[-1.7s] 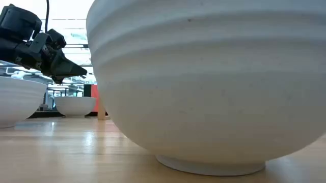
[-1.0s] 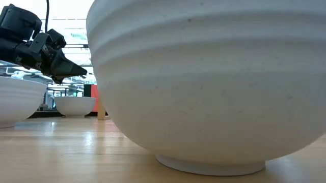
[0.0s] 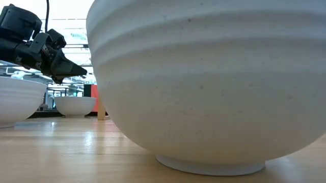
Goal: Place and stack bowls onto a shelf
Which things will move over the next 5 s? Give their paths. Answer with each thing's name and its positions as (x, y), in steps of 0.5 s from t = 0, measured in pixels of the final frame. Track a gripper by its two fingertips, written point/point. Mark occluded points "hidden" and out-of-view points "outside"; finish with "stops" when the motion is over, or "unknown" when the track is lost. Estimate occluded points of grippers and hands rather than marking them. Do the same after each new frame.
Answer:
robot's left gripper: (88, 74)/(88, 73) (88, 74)/(88, 73) (88, 74)/(88, 73) (91, 66)/(91, 65) (93, 50)/(93, 49) (93, 45)/(93, 45) (93, 42)/(93, 41) (93, 39)/(92, 39) (92, 38)/(92, 37) (92, 38)/(92, 37) (92, 33)/(92, 32)
robot's right gripper: (248, 59)/(248, 59) (248, 59)/(248, 59) (247, 55)/(247, 55) (255, 44)/(255, 44) (253, 41)/(253, 41) (248, 54)/(248, 54) (260, 65)/(261, 64) (274, 75)/(275, 76) (267, 85)/(268, 85) (271, 91)/(271, 91) (264, 99)/(264, 99)

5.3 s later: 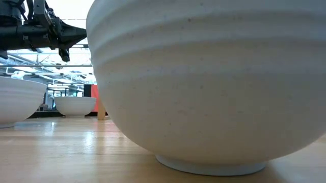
robot's left gripper: (92, 33)/(92, 32) (92, 33)/(92, 32) (92, 33)/(92, 32) (92, 33)/(92, 32) (92, 33)/(92, 32) (92, 33)/(92, 32) (92, 33)/(92, 32) (92, 33)/(92, 32) (91, 30)/(91, 30) (88, 19)/(88, 18) (88, 10)/(88, 10)
robot's right gripper: (260, 104)/(260, 103) (258, 105)/(258, 105) (261, 85)/(261, 85) (241, 36)/(241, 36) (213, 27)/(213, 27) (205, 52)/(205, 52) (209, 52)/(209, 52) (208, 50)/(207, 51) (202, 43)/(200, 43) (207, 23)/(206, 23) (211, 7)/(210, 7)

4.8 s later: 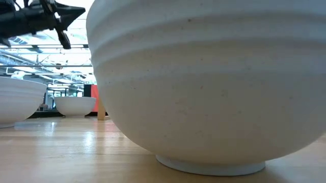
white ribbed bowl: (4, 101) (4, 101) (4, 101) (4, 101) (4, 101) (6, 99) (6, 99) (6, 100) (5, 101) (5, 101) (8, 82)
robot's left gripper: (88, 9)/(87, 8) outside (64, 12)/(64, 4) (38, 40)/(34, 34) (22, 72)/(18, 68) (7, 92)/(2, 88) (15, 89)/(12, 84) (16, 85)/(12, 82) (7, 96)/(2, 94) (7, 97)/(4, 95) (10, 96)/(10, 96)
robot's right gripper: (209, 13)/(208, 13) (213, 3)/(213, 3) outside stops

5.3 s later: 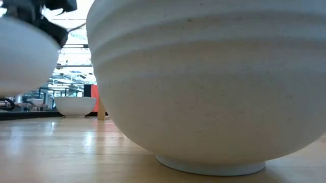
white ribbed bowl: (12, 57) (55, 7) hidden hidden hidden hidden hidden hidden hidden hidden hidden
robot's left gripper: (15, 70)/(15, 70) (58, 21)/(58, 20) (111, 19)/(111, 18) (128, 40)/(128, 40) (133, 58)/(133, 58) (134, 60)/(134, 59) (137, 53)/(138, 52) (127, 17)/(127, 16) outside outside outside
robot's right gripper: outside outside outside outside (211, 0)/outside (211, 0)/outside (211, 0)/outside (227, 6)/(226, 5) (256, 6)/(254, 10) (273, 30)/(271, 35) (310, 69)/(306, 73)

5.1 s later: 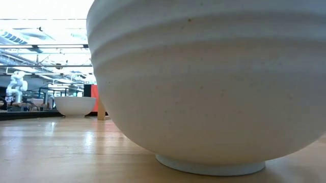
robot's right gripper: (310, 76)/(305, 81) (313, 93)/(308, 97) (298, 87)/(294, 90) (295, 99)/(291, 101) (299, 107)/(295, 108) (289, 105)/(289, 105) (249, 56)/(249, 56) (203, 34)/(203, 34) (191, 14)/(191, 14) (206, 26)/(206, 26) (207, 44)/(207, 44)

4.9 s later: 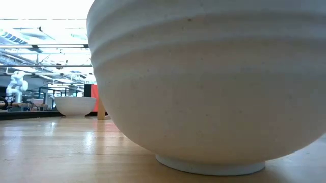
robot's right gripper: (207, 40)/(207, 40) (202, 53)/(202, 53) (202, 58)/(202, 58) (198, 56)/(198, 57) (193, 46)/(193, 46) (192, 46)/(192, 46) (193, 52)/(193, 52) (194, 54)/(194, 54) (207, 15)/(207, 15) (219, 6)/(219, 6) (219, 5)/(219, 5)

